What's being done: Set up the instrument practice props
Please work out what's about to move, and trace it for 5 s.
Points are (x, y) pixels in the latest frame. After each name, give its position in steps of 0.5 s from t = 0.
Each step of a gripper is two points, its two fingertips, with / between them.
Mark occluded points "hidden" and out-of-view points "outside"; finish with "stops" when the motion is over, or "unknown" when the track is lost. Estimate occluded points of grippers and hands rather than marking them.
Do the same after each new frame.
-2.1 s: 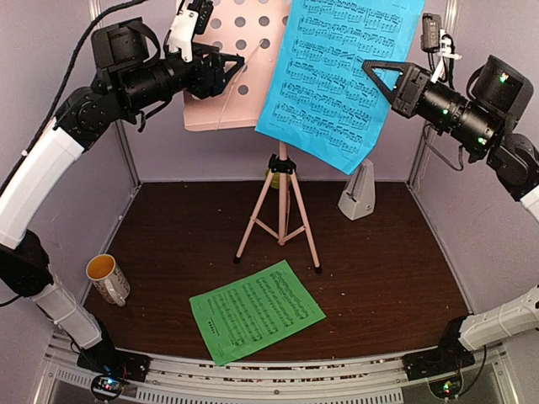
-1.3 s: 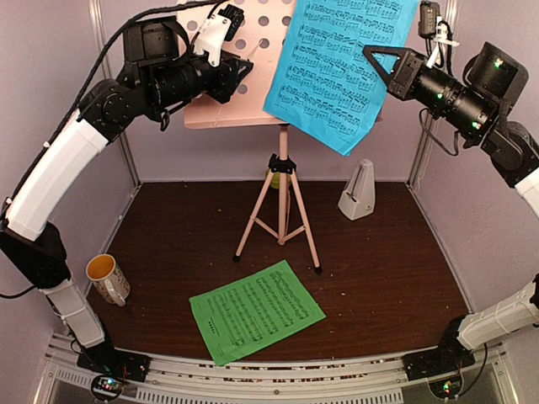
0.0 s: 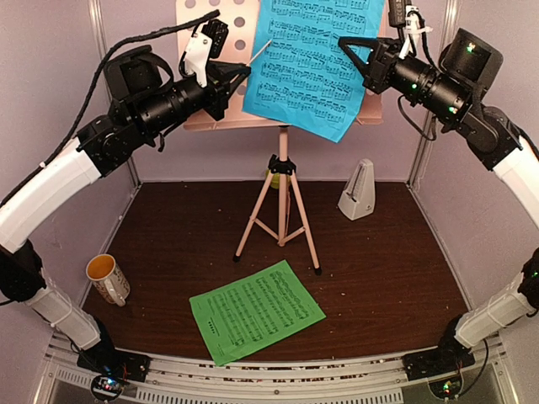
blue sheet music: (314, 56) (279, 54) (267, 55) (260, 59) (266, 62) (255, 55) (242, 56) (238, 57) stops
robot's left gripper: (248, 70)/(249, 70) (251, 70)/(252, 70) (252, 69)/(253, 70) (252, 69)/(252, 70) (251, 69)/(252, 69) (251, 69)/(252, 69) (252, 69)/(252, 69) (252, 69)/(252, 69) (250, 68)/(251, 69) (246, 63)/(253, 69) (228, 45)/(243, 57)
robot's right gripper: (341, 40)/(342, 40) (305, 37)/(305, 37) (291, 27)/(292, 26) (286, 27)/(292, 21) (302, 37)/(306, 34) (297, 27)/(298, 27) (285, 29)/(285, 29) (279, 30)/(279, 30) (275, 41)/(276, 40) (271, 46)/(277, 41) (267, 48)/(283, 35)

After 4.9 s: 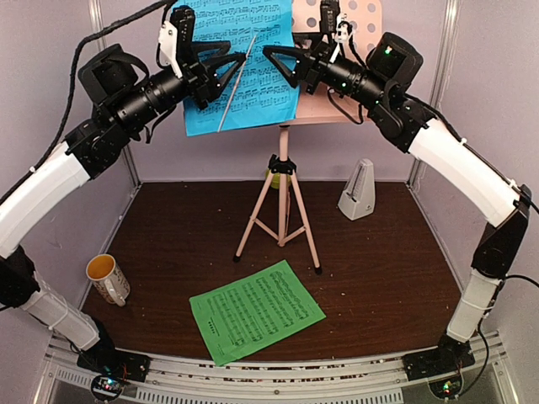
robot's left gripper: (230, 45)/(244, 56) (209, 44)/(227, 59) (192, 134)/(207, 152) (198, 256)/(212, 264) (177, 301)/(191, 294) (186, 311)/(200, 302) (207, 289)/(217, 280) (205, 272)/(216, 264) (195, 325)/(208, 317) (207, 343)/(219, 332) (216, 333)/(223, 324)
robot's right gripper: (267, 49)/(280, 37) (289, 27)/(313, 12) (320, 80)/(341, 68) (341, 221)/(359, 208) (311, 284)/(328, 270) (298, 299)/(310, 289) (294, 307)/(300, 303) (282, 303)/(287, 300) (267, 295)/(270, 294) (270, 291)/(273, 290) (270, 291)/(273, 290)

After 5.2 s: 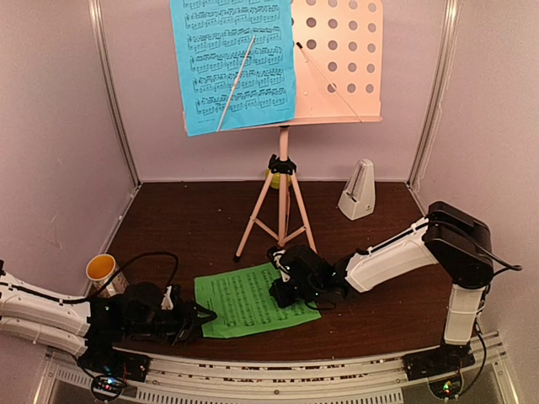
green sheet music: (254, 300) (256, 299) (248, 293) (236, 286) (235, 280) (253, 266) (270, 251) (278, 211) (286, 167) (273, 118) (263, 101)
robot's left gripper: (208, 326)/(215, 314) (204, 318)/(206, 315) (198, 287)/(198, 287) (198, 289)/(198, 289) (193, 288)/(193, 288) (195, 280)/(195, 280) (198, 232)/(201, 263) (229, 206)/(235, 233) (238, 173)/(238, 173) (214, 108)/(214, 108) (200, 95)/(200, 95)
robot's right gripper: (272, 291)/(274, 290) (275, 296)/(278, 295) (268, 286)/(279, 280) (274, 267)/(291, 239) (279, 277)/(290, 239) (280, 264)/(282, 245) (300, 231)/(300, 230) (327, 203)/(327, 202) (347, 156)/(348, 151) (329, 207)/(347, 196) (296, 227)/(316, 218)

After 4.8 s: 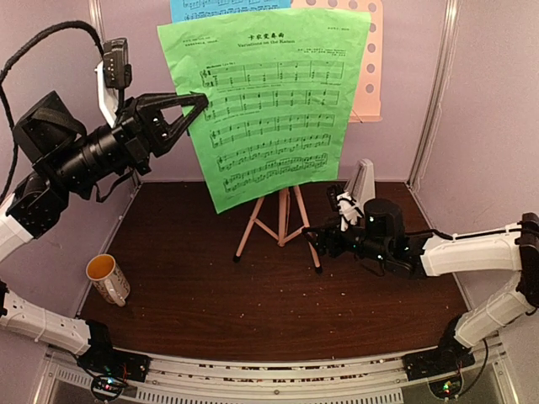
green sheet music: (265, 105) (259, 91) (229, 94) (226, 71) (233, 53) (237, 50) (231, 54) (231, 55) (227, 52) stops
robot's left gripper: (205, 97)/(205, 97) (190, 83)/(190, 84) (185, 75)/(185, 76) (175, 40)/(175, 40) (182, 9)/(182, 9) (182, 16)/(182, 16) (172, 16)/(172, 16) (178, 25)/(178, 24) (172, 22)/(172, 22) (168, 22)/(168, 22) (166, 23)/(166, 23)
robot's right gripper: (304, 230)/(324, 221) (293, 216)/(310, 210) (293, 215)/(301, 212) (293, 220)/(298, 218) (292, 224)/(297, 222) (317, 200)/(331, 195) (368, 139)/(381, 137) (348, 98)/(368, 96) (325, 86)/(347, 82) (308, 78)/(320, 75) (318, 75)/(319, 75)

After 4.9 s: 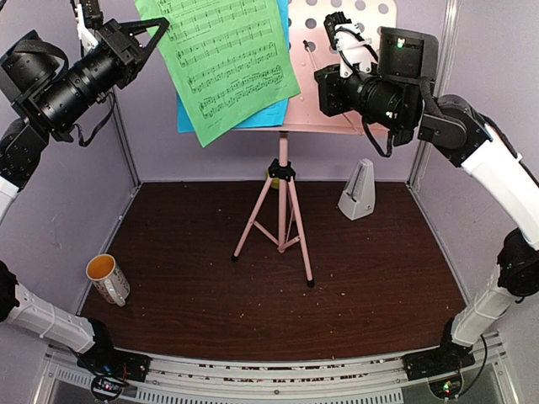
green sheet music: (222, 50) (252, 45) (287, 39) (316, 51) (333, 52) (338, 58) stops
robot's left gripper: (166, 23)/(167, 23) (187, 20)/(187, 20) outside (270, 18)/(270, 18) (284, 18)/(285, 18) (282, 20)/(290, 17) (278, 25)/(284, 23) (274, 32)/(278, 31) (260, 36)/(265, 34) (260, 48)/(260, 48) (264, 62)/(264, 62)

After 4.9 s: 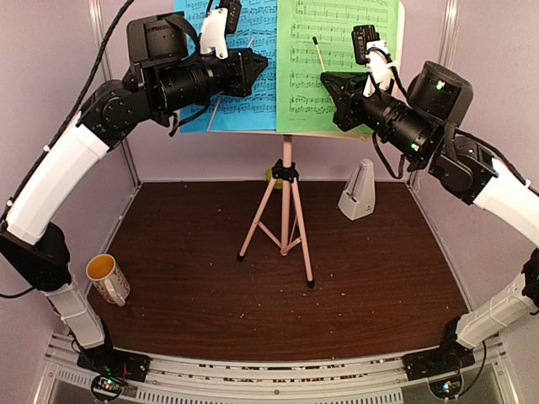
robot's left gripper: (265, 62)/(265, 62) (269, 63)/(269, 63) (277, 63)/(277, 63) (288, 70)/(288, 70) (276, 58)/(277, 58) (267, 60)/(267, 60) (212, 74)/(218, 75) (187, 140)/(196, 141) (184, 157)/(194, 157) (176, 160)/(187, 159) (176, 162)/(187, 161)
robot's right gripper: (323, 76)/(323, 76) (323, 76)/(323, 76) (322, 76)/(323, 76) (322, 76)/(323, 76) (319, 77)/(329, 74) (325, 69)/(350, 63) (361, 84)/(390, 77) (377, 185)/(407, 179) (373, 180)/(402, 189) (358, 145)/(385, 152) (351, 165)/(375, 165)

